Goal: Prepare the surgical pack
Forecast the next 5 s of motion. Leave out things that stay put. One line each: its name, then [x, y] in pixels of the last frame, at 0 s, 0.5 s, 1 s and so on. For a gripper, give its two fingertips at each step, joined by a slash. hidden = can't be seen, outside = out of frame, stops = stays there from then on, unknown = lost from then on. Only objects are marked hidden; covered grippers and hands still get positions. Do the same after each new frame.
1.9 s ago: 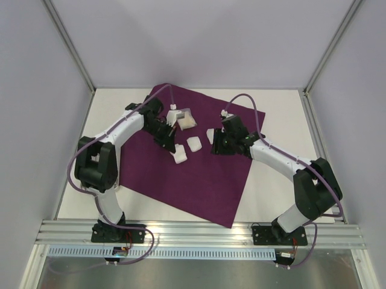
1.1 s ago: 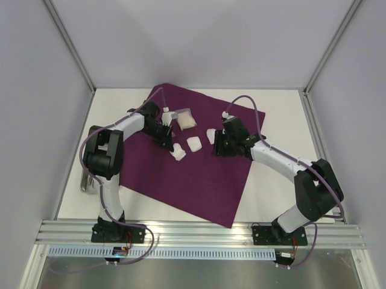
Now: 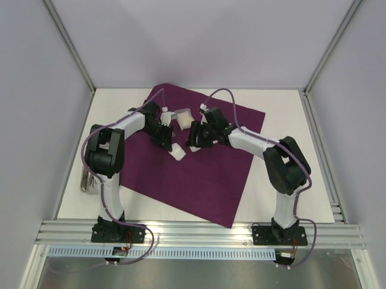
white gauze pad: [177, 152] [177, 152] [177, 152] [180, 149] [190, 138] [193, 144] [194, 144] [193, 144] [193, 145] [189, 134] [185, 119]
white gauze pad: [194, 144] [194, 144] [194, 144] [194, 144] [194, 144] [194, 144] [194, 144] [194, 144] [193, 145] [189, 135] [185, 121]
robot's left gripper: [169, 149]/[172, 150] [168, 149]/[171, 150] [169, 150]/[173, 151] [164, 146]/[170, 149] [157, 142]/[162, 145] [157, 143]/[163, 146] [158, 145]/[163, 148] [158, 146]/[163, 149] [158, 147]/[163, 149] [162, 142]/[169, 145] [168, 114]/[175, 122]
robot's right gripper: [186, 145]/[196, 146] [179, 147]/[184, 147] [178, 151]/[180, 152] [181, 150]/[181, 150] [193, 137]/[194, 137] [195, 144]/[196, 144] [196, 141]/[200, 142] [195, 141]/[203, 143] [195, 143]/[195, 143] [194, 132]/[194, 132] [187, 114]/[187, 114]

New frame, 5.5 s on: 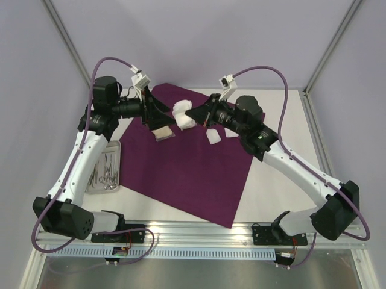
white gauze pad: [183, 112] [180, 114] [180, 114] [176, 116] [123, 137] [105, 149] [106, 152] [99, 152] [98, 154] stops
white gauze pad: [183, 114] [180, 116] [180, 116] [177, 117] [124, 138] [106, 150] [106, 153] [100, 152] [99, 154] stops
robot's left gripper: [171, 110]/[176, 120] [175, 109]/[179, 120] [179, 116]/[179, 119] [175, 117]/[175, 117] [124, 136]/[124, 136] [103, 149]/[103, 149] [106, 151]/[106, 151] [96, 151]/[96, 151] [97, 154]/[97, 153] [94, 159]/[98, 153] [91, 157]/[96, 151]
robot's right gripper: [187, 112]/[187, 112] [183, 114]/[183, 114] [182, 115]/[183, 115] [180, 119]/[188, 115] [186, 129]/[196, 127] [184, 133]/[195, 131] [183, 131]/[193, 129] stops

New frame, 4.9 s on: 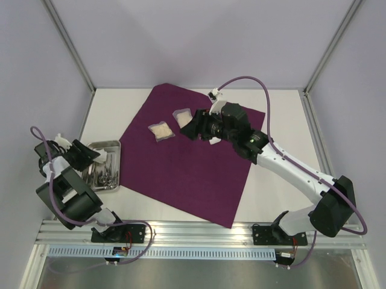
white gauze pad: [213, 136] [213, 136] [213, 136] [213, 136] [213, 136] [213, 136] [212, 136] [221, 129] [229, 124] [231, 129] [231, 130]
robot's left gripper: [93, 160]/[99, 154] [91, 152]/[91, 152] [92, 157]/[92, 157] [93, 157]/[93, 157] [87, 147]/[90, 145] [90, 147]/[93, 145] stops
robot's right gripper: [180, 131]/[191, 129] [181, 130]/[191, 128] [181, 132]/[192, 130] [193, 129]/[204, 129] [217, 129]/[223, 130] [216, 138]/[222, 139] [213, 138]/[214, 138] [219, 130]/[219, 130] [229, 125]/[229, 125] [231, 133]/[231, 133] [233, 133]/[233, 133]

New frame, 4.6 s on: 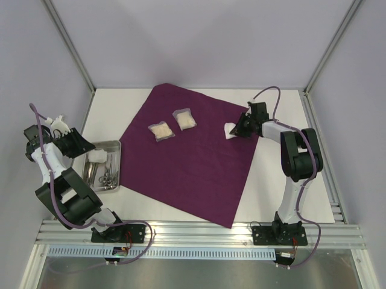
white gauze pad: [231, 131] [231, 130] [232, 129] [232, 129] [230, 130] [230, 131] [217, 131] [181, 131] [157, 130] stops
white gauze pad: [232, 131] [232, 131] [232, 131] [232, 131] [231, 131] [230, 132] [218, 131] [182, 132] [158, 131] stops
robot's left gripper: [92, 148]/[95, 146] [92, 147]/[95, 145] [92, 146]/[95, 145] [93, 147]/[96, 145] [93, 147]/[96, 145] [97, 146]/[100, 144] [106, 143]/[111, 142] [144, 129]/[152, 136] [147, 130]/[155, 138] [152, 123]/[155, 127] [154, 127]/[154, 127]
robot's right gripper: [231, 133]/[231, 133] [233, 132]/[234, 132] [234, 127]/[243, 129] [234, 129]/[241, 131] [228, 128]/[232, 130] [230, 130]/[231, 131] [231, 130]/[232, 130] [178, 129]/[180, 129] [158, 128]/[159, 127] stops

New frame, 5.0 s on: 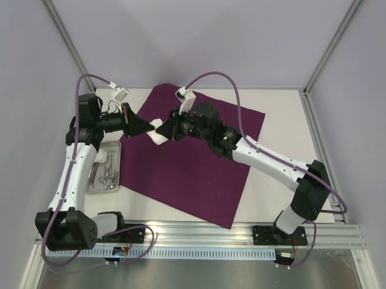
white gauze pad: [157, 131] [123, 137] [112, 149] [108, 153] [108, 153] [110, 155] stops
white gauze pad: [158, 132] [123, 138] [112, 150] [108, 154] [108, 153] [110, 156] stops
robot's left gripper: [154, 127]/[154, 127] [119, 133]/[119, 133] [100, 152]/[100, 152] [103, 152]/[103, 152] [103, 150]/[103, 150] [106, 155]/[106, 154] [103, 156]/[107, 152] [106, 146]/[106, 146] [111, 155]/[111, 155] [102, 144]/[105, 143] [101, 138]/[107, 137]
robot's right gripper: [157, 129]/[158, 129] [158, 136]/[170, 132] [160, 140]/[172, 137] [159, 139]/[170, 137] [159, 140]/[171, 137] [160, 140]/[171, 137] [159, 140]/[171, 137] [159, 139]/[171, 136] [162, 139]/[174, 136] [174, 124]/[188, 123] [174, 119]/[185, 119]

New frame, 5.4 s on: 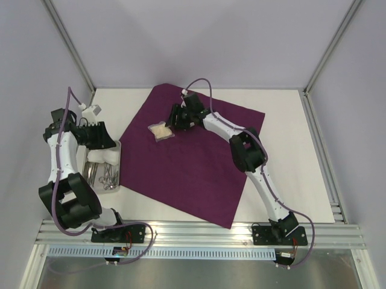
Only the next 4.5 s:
clear packet with beige contents: [161, 131] [157, 132] [144, 132] [135, 133] [133, 135] [107, 161] [94, 176] stops
robot's left gripper: [111, 145]/[116, 145] [113, 147]/[118, 147] [120, 146]/[128, 146] [127, 141]/[133, 142] [130, 139]/[130, 139] [99, 161]/[99, 161] [89, 181]/[89, 181] [88, 176]/[88, 176] [89, 178]/[95, 178] [83, 171]/[89, 171]
robot's right gripper: [167, 126]/[175, 128] [163, 132]/[164, 132] [160, 132]/[160, 132] [141, 134]/[141, 134] [140, 135]/[141, 135] [143, 148]/[158, 144] [146, 155]/[161, 151] [145, 155]/[160, 151] [146, 157]/[162, 152] [166, 134]/[184, 133]

